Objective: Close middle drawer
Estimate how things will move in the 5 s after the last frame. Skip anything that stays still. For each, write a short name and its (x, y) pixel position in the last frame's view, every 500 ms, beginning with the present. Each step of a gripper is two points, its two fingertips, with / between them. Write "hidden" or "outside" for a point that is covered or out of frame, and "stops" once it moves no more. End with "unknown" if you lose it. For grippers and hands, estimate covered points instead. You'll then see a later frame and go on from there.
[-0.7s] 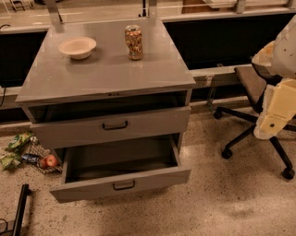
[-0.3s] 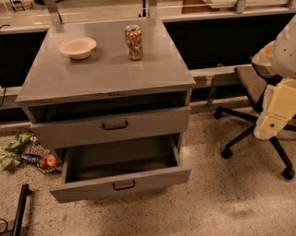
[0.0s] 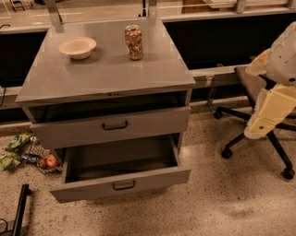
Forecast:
robot gripper: (247, 71)/(250, 136) (210, 116)/(211, 142) (183, 145)/(184, 152) (180, 149)/(181, 154) (178, 157)/(180, 161) (177, 165)/(178, 170) (173, 170)/(173, 173) (165, 174)/(166, 178) (157, 179)/(158, 183) (151, 183)/(152, 187) (148, 184)/(150, 188)

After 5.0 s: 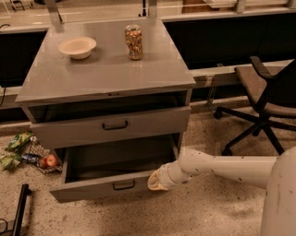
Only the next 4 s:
gray drawer with black handle: (120, 169) (120, 167) (120, 164) (119, 161) (119, 158) (119, 154) (118, 151) stops
robot gripper: (148, 184)/(150, 188) (148, 181)/(149, 186) (150, 178)/(151, 182) (153, 173)/(154, 177) (155, 167)/(156, 171) (157, 162)/(157, 166) (158, 157)/(159, 161) (160, 164)/(161, 167) (164, 170)/(165, 174)

